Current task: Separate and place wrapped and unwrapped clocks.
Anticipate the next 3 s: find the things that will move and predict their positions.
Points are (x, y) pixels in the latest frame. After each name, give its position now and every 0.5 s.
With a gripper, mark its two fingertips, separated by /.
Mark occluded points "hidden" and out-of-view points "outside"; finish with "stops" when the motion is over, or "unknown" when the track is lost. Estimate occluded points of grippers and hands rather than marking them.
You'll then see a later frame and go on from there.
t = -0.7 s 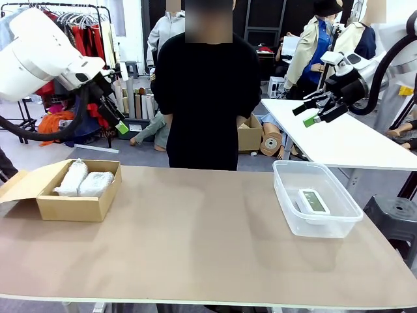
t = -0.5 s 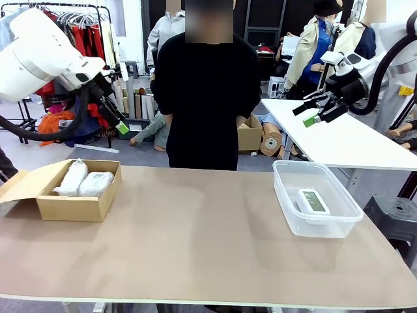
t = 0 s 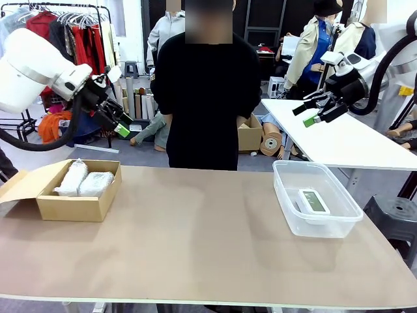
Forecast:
robot's left gripper: (127, 134)/(132, 123) (125, 126)/(131, 114) (124, 121)/(129, 109) stops

